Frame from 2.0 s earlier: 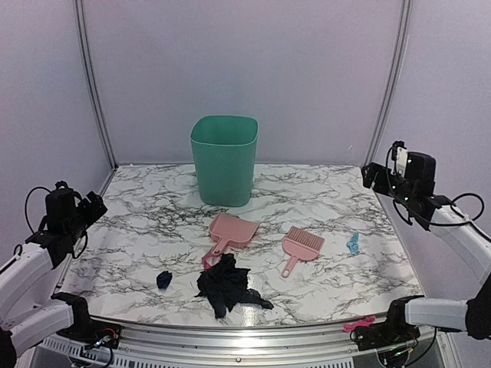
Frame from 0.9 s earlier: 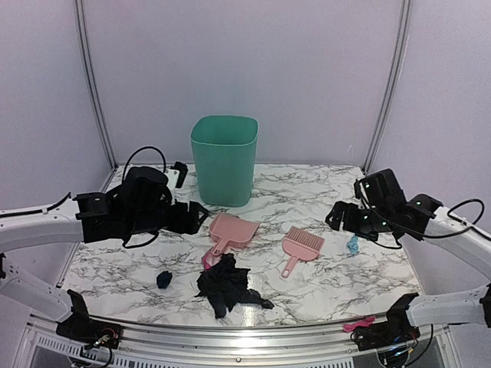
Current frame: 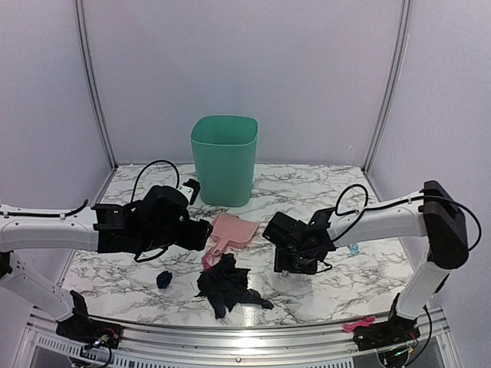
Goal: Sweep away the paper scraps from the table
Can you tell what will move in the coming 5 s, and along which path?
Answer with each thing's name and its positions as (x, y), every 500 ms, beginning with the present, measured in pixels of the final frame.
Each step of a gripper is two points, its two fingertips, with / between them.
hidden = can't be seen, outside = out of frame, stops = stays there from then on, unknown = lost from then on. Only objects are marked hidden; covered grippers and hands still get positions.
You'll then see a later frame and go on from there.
pink hand brush: (302, 248) hidden hidden (294, 244) (289, 231) (279, 198) (268, 177) (268, 171) (271, 171) (268, 158) (264, 118)
robot's left gripper: (186, 221)/(212, 229) (178, 228)/(203, 235) (185, 230)/(210, 238) (189, 230)/(213, 237) (201, 222)/(225, 228) (224, 200)/(247, 203) (243, 195)/(264, 195) (256, 183)/(265, 181) (265, 176)/(267, 175) (264, 169)/(266, 168) (252, 109)/(253, 107)
robot's right gripper: (279, 265)/(300, 267) (285, 266)/(293, 267) (293, 269)/(299, 269) (293, 267)/(296, 267) (297, 251)/(300, 250) (292, 222)/(295, 221) (283, 210)/(286, 208) (285, 205)/(288, 203) (287, 207)/(290, 204) (284, 187)/(309, 176) (310, 135)/(310, 138)

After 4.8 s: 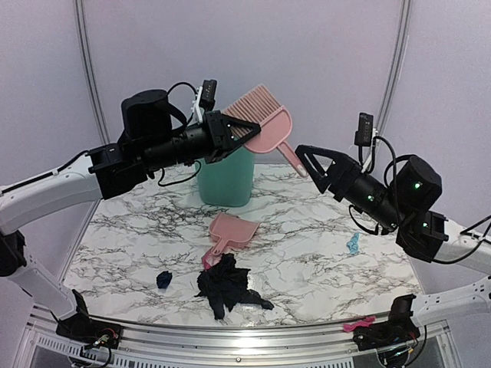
pink hand brush: (265, 125) (262, 101) (262, 96) (262, 96) (270, 108) (301, 138) (331, 165) (341, 179) (339, 182) (336, 183) (334, 183)
robot's left gripper: (257, 131)/(258, 129) (253, 98)/(253, 96) (254, 104)/(255, 102) (254, 105)/(255, 103) (253, 109)/(254, 103) (210, 166)/(227, 161) (197, 217)/(221, 229) (207, 233)/(228, 244) (205, 239)/(224, 248) (206, 243)/(224, 251) (203, 240)/(218, 246)
robot's right gripper: (299, 148)/(307, 150) (298, 126)/(295, 130) (294, 108)/(293, 112) (285, 115)/(285, 116) (284, 116)/(284, 117) (321, 144)/(322, 144) (348, 177)/(349, 177) (348, 186)/(350, 186) (346, 190)/(348, 190) (343, 190)/(344, 190) (341, 190)/(342, 190)

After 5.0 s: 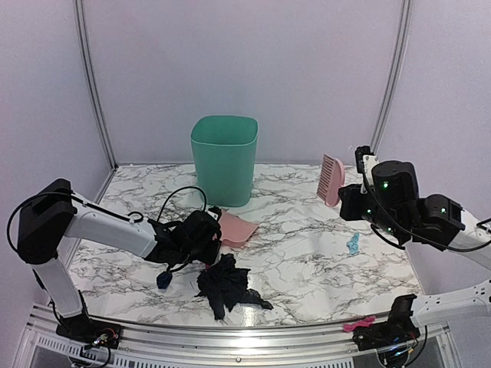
pink hand brush: (334, 183) (330, 184) (329, 184) (329, 185) (327, 185) (322, 186) (315, 189) (311, 191) stops
pink dustpan: (231, 232) (230, 231) (229, 231) (228, 231) (226, 214) (222, 204) (216, 219) (207, 222) (206, 222) (206, 222) (203, 215)
pink paper scrap: (209, 261) (209, 261) (209, 261) hidden hidden (212, 248) (210, 253) (211, 256) (211, 256) (208, 258) (207, 258)
robot's left gripper: (203, 240)/(218, 246) (207, 238)/(221, 246) (208, 240)/(219, 246) (211, 241)/(217, 244) (210, 223)/(216, 226) (204, 216)/(210, 218) (196, 238)/(207, 242) (176, 221)/(196, 226) (179, 220)/(197, 229) (178, 233)/(192, 241) (184, 231)/(189, 235)
robot's right gripper: (341, 190)/(342, 190) (336, 190)/(338, 190) (336, 191)/(338, 191) (336, 192)/(337, 192) (338, 191)/(339, 191) (330, 192)/(331, 192) (321, 196)/(323, 195) (320, 198)/(322, 198) stops

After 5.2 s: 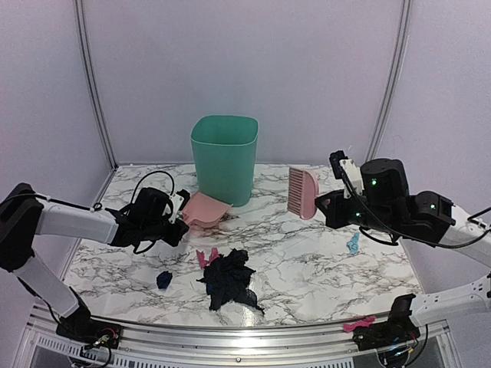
pink hand brush: (308, 195) (247, 243) (255, 254) (274, 232) (306, 219) (294, 223) (273, 233) (262, 236) (266, 228) (275, 226) (262, 232)
pink dustpan: (203, 212) (185, 202) (169, 212) (187, 240) (210, 260) (214, 277) (224, 277) (227, 274) (227, 271) (223, 271) (223, 270)
crumpled black paper pile: (228, 278) (228, 278) (240, 264) (261, 254) (267, 251) (266, 251) (249, 253) (240, 253) (249, 256) (253, 254) (246, 259)
pink paper scrap: (207, 258) (210, 258) (224, 244) (247, 233) (252, 231) (251, 231) (237, 234) hidden (283, 216) hidden hidden
tapered black paper scrap: (249, 299) (249, 299) (261, 285) (279, 273) (283, 271) (282, 271) (271, 272) (281, 276) (287, 277) stops
robot's left gripper: (181, 225)/(187, 228) (163, 222)/(169, 224) (144, 235)/(149, 235) (163, 259)/(169, 262) (181, 276)/(187, 281) (185, 288)/(190, 294) (193, 285)/(199, 291) (198, 280)/(203, 286) stops
robot's right gripper: (317, 201)/(318, 200) (264, 244)/(264, 243) (261, 263)/(262, 263) (284, 237)/(286, 236) (314, 221)/(315, 220) (301, 225)/(302, 225) (282, 235)/(283, 234) (273, 240)/(274, 240) (287, 220)/(288, 220) (288, 221)/(289, 220) (269, 235)/(270, 234)

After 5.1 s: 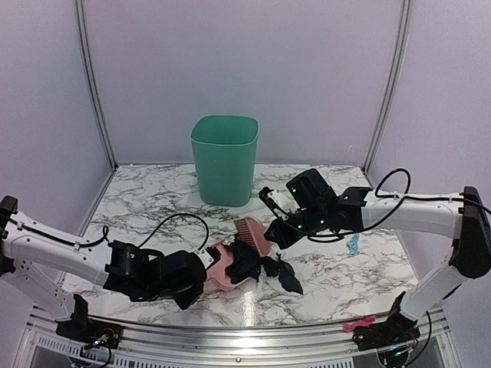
pink hand brush: (256, 235) (249, 220) (247, 176) (251, 136) (254, 112) (249, 99) (250, 88) (274, 74) (298, 78) (297, 84) (300, 91)
pink dustpan: (223, 269) (223, 249) (227, 209) (236, 169) (241, 142) (239, 130) (235, 128) (233, 120) (228, 111) (227, 114) (221, 98)
crumpled black paper pile: (243, 261) (236, 241) (230, 199) (230, 159) (236, 134) (235, 123) (229, 122) (225, 119) (221, 122) (226, 140) hidden
pink paper scrap: hidden hidden hidden hidden (346, 216) (380, 216) (390, 219) (392, 222) stops
tapered black paper scrap: (288, 277) (288, 277) (290, 276) (300, 279) (308, 283) stops
robot's left gripper: (196, 279)/(201, 285) (195, 267)/(200, 273) (194, 229)/(201, 234) (207, 186)/(215, 190) (219, 159)/(227, 162) (218, 143)/(224, 144) (220, 142)/(226, 140) (217, 136)/(221, 131) (220, 121)/(221, 114) (219, 132)/(220, 125) (214, 113)/(214, 106)
robot's right gripper: (265, 237)/(266, 236) (261, 233)/(261, 233) (258, 184)/(259, 184) (260, 141)/(261, 140) (269, 120)/(271, 120) (253, 112)/(255, 111) (251, 92)/(253, 92) (281, 86)/(283, 86) (304, 88)/(305, 88) (303, 93)/(305, 93) (306, 100)/(308, 100)

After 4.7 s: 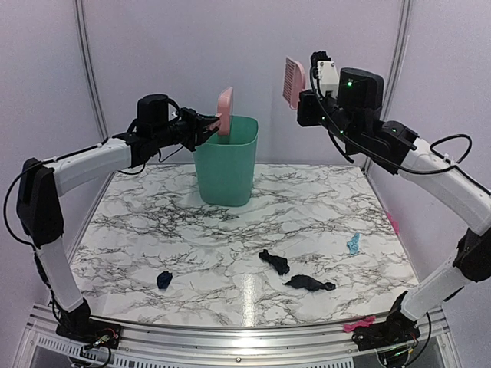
pink hand brush: (296, 86) (301, 94) (303, 106) (302, 111) (308, 115) hidden (374, 239) (355, 252) (306, 240) (309, 235) (331, 278)
pink dustpan: (224, 113) (219, 90) (228, 91) (220, 118) (209, 87) (193, 95) (179, 139) (176, 169) (175, 182) (183, 197) (195, 210)
tapered black paper scrap: (308, 283) (310, 285) (310, 285) (310, 285) (310, 285) (310, 285) (310, 285) (310, 285) (314, 294) (314, 302) (314, 305)
light blue paper scrap: (353, 244) (353, 244) (353, 244) (353, 244) (353, 244) (353, 244) (353, 244) (340, 244) (286, 235) (266, 231) (266, 231)
robot's left gripper: (217, 127)/(217, 120) (211, 107)/(212, 100) (220, 108)/(221, 102) (212, 136)/(214, 130) (201, 110)/(203, 103) (178, 120)/(180, 115) (153, 168)/(157, 165) (153, 196)/(157, 195) (152, 209)/(157, 208) (152, 219)/(158, 219) (170, 235)/(176, 237)
robot's right gripper: (302, 95)/(303, 95) (308, 103)/(309, 103) (310, 114)/(311, 114) (309, 119)/(310, 118) (309, 121)/(311, 121) (352, 140)/(353, 140) (372, 211)/(374, 211) (348, 247)/(349, 247) (299, 237)/(300, 237) (308, 223)/(309, 222) (345, 271)/(346, 271)

